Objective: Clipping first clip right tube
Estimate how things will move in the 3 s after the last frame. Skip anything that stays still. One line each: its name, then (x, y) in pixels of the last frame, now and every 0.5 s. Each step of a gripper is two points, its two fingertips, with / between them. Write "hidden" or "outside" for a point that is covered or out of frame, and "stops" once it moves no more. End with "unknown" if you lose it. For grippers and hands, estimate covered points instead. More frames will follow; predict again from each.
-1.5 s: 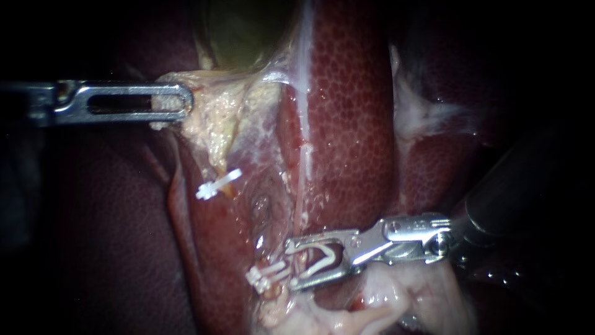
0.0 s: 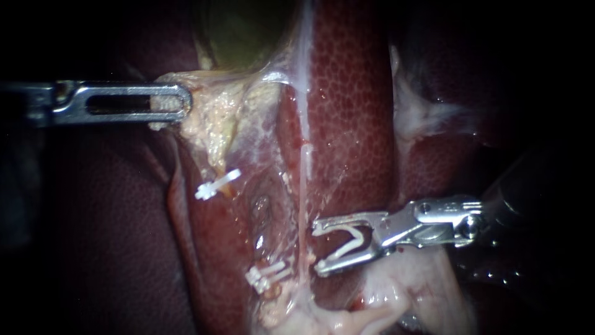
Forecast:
white surgical clip: (342, 245) (322, 249) (313, 253) (308, 259) (305, 262) (303, 264) (299, 267)
right gripper: (314, 226)/(318, 270) (296, 232)/(297, 274) (286, 238)/(288, 278) (281, 244)/(284, 285) (278, 248)/(282, 289) (275, 253)/(280, 288) (272, 263)/(275, 282)

